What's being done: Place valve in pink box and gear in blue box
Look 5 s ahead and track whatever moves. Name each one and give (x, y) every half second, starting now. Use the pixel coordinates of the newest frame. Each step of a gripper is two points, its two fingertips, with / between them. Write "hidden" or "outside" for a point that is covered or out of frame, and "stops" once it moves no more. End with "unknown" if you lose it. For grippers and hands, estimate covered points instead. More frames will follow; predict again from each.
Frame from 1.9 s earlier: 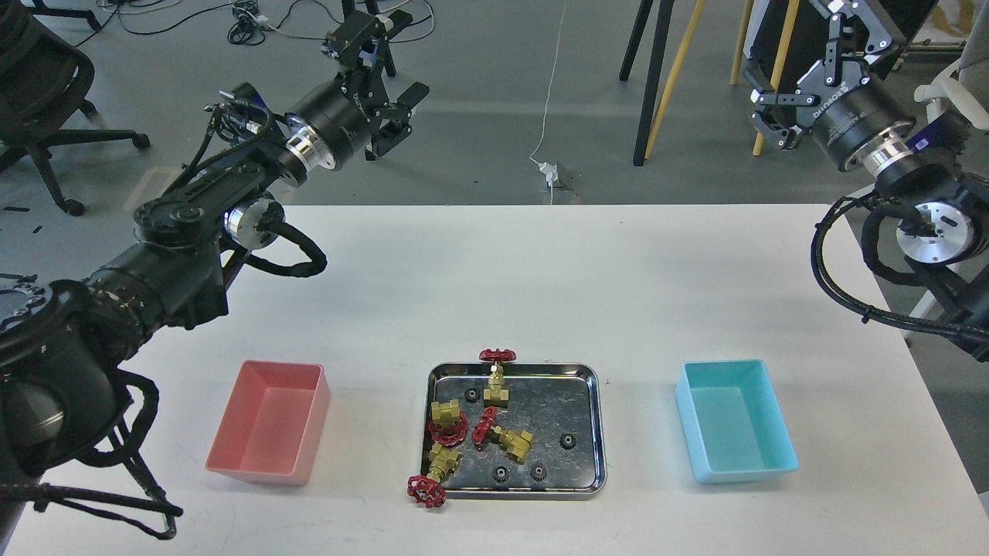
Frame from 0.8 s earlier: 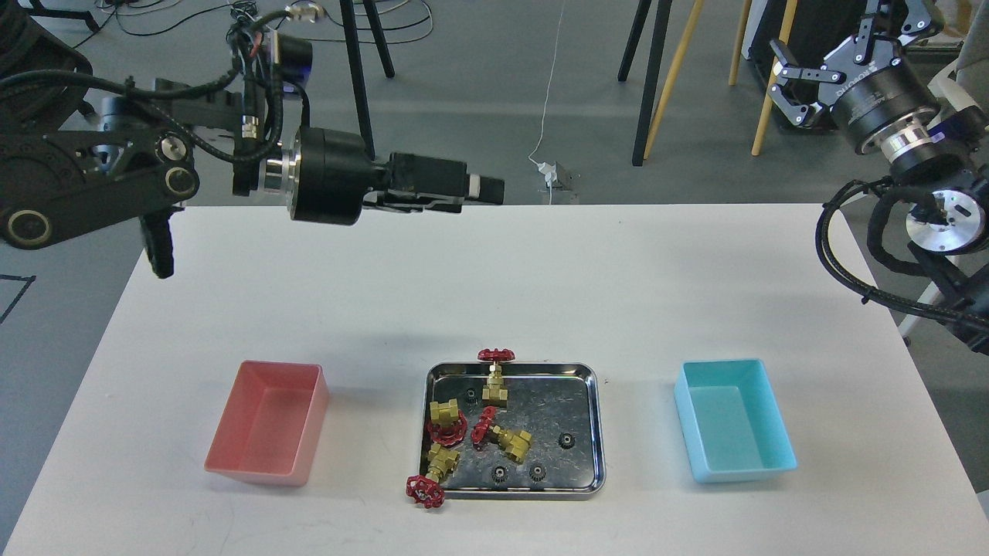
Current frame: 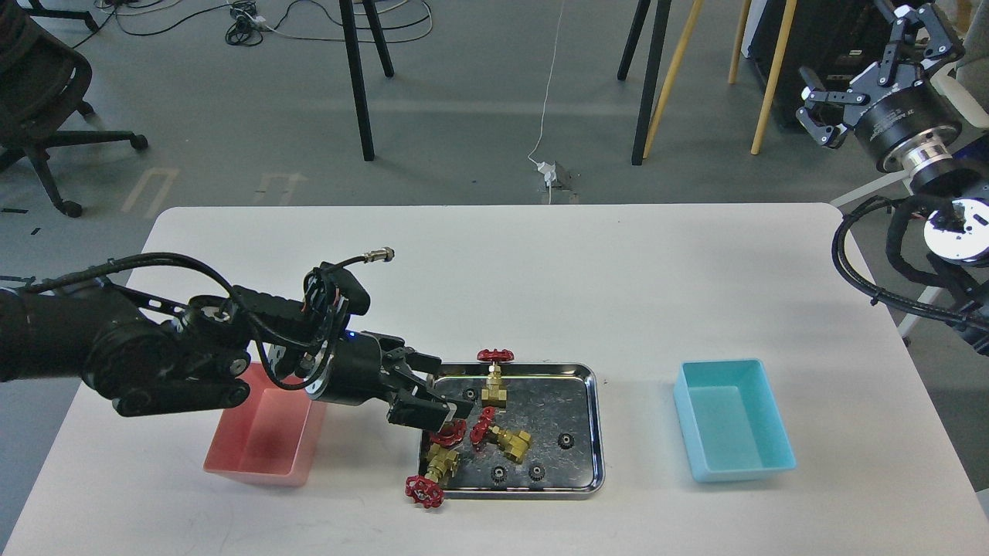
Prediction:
robot's left gripper: (458, 407)/(427, 369) (447, 418)/(417, 379) (447, 428)/(421, 394) (448, 428)/(426, 398) (455, 428)/(436, 402) (455, 425)/(440, 403) (454, 423)/(442, 406) (454, 422)/(443, 407) (457, 415)/(447, 401) stops
robot's right gripper: (876, 1)/(804, 65) outside/(797, 31) outside/(798, 38) outside/(798, 43) outside/(797, 49) outside/(798, 52) outside/(801, 56) outside/(801, 58) outside/(802, 59) outside/(801, 65) (871, 1)/(802, 67)

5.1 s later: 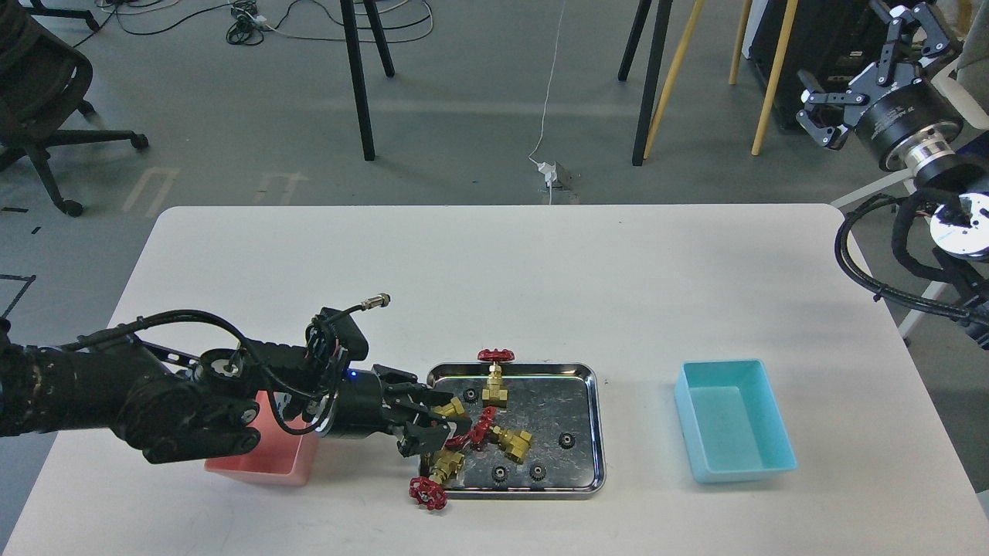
brass valve with red handwheel: (453, 423) (455, 422) (453, 416) (456, 374) (388, 329) (291, 351) (276, 386) (290, 415) (281, 414) stops
robot's left gripper: (458, 426)/(440, 403) (450, 419)/(442, 409) (446, 413)/(442, 408) (452, 367)/(448, 362) (378, 317)/(374, 314) (278, 342)/(273, 338) (261, 379)/(256, 375) (282, 399)/(260, 378) (285, 324)/(252, 305) outside/(351, 48) outside/(452, 11)
robot's right gripper: (871, 3)/(802, 68) (871, 3)/(803, 68) (875, 3)/(806, 69) outside/(811, 54) outside outside outside outside outside/(709, 23) (556, 175)/(604, 190) (538, 384)/(561, 356)

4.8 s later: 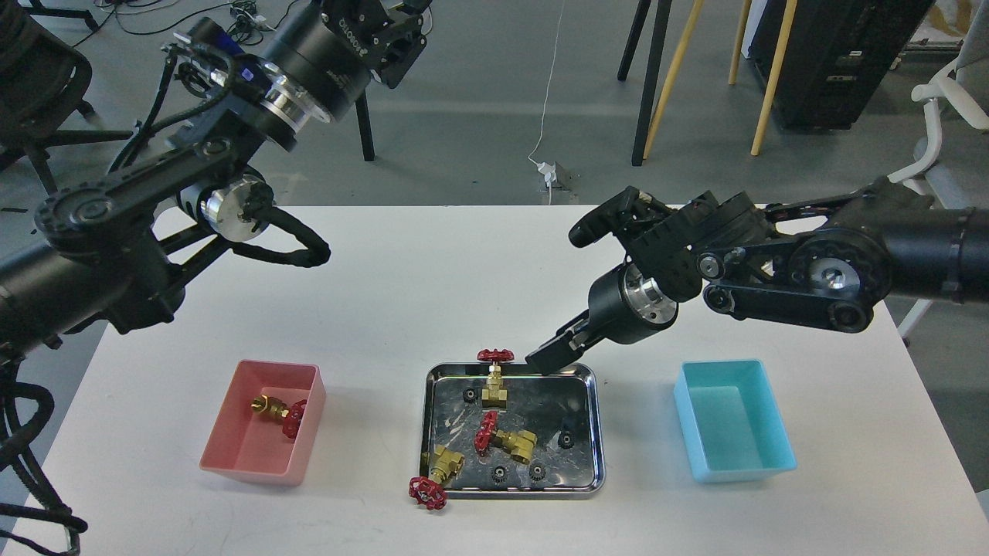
small black gear: (567, 440) (567, 440) (567, 440) hidden hidden hidden hidden hidden hidden hidden (552, 454)
robot's left gripper: outside/(433, 2) outside/(458, 22) outside/(455, 33) outside/(453, 45) outside/(452, 51) outside/(450, 59) (437, 6)/(459, 68) (435, 17)/(458, 79) (434, 24)/(456, 85) (434, 28)/(456, 89) (433, 32)/(456, 93)
robot's right gripper: (529, 356)/(570, 324) (553, 429)/(569, 398) (566, 455)/(581, 422) (564, 452)/(579, 421) (555, 456)/(570, 426) (552, 459)/(566, 431) (554, 454)/(567, 429) (556, 452)/(566, 431) (557, 453)/(567, 433) (560, 452)/(566, 440) (559, 444)/(563, 436)

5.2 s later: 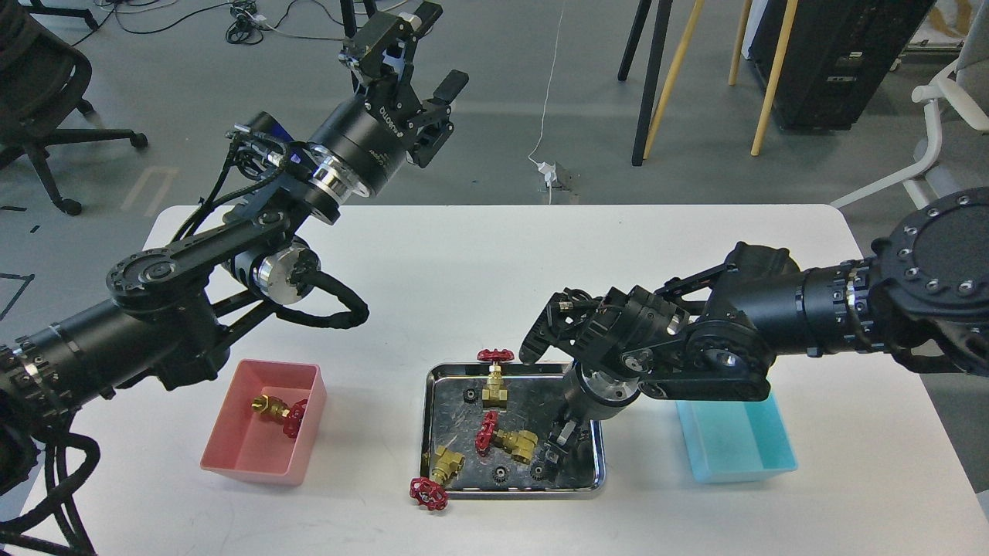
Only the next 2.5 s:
small black gear: (552, 454) (649, 337) (700, 370) (742, 400) (730, 407) (719, 414)
robot's left gripper: (438, 33)/(461, 94) (449, 36)/(472, 97) (472, 38)/(494, 100) (478, 40)/(500, 103) (464, 13)/(485, 78) outside/(401, 32)
robot's right gripper: (553, 422)/(558, 414) (628, 330)/(634, 324) (718, 362)/(725, 357) (724, 399)/(752, 380) (673, 279)/(713, 277) outside

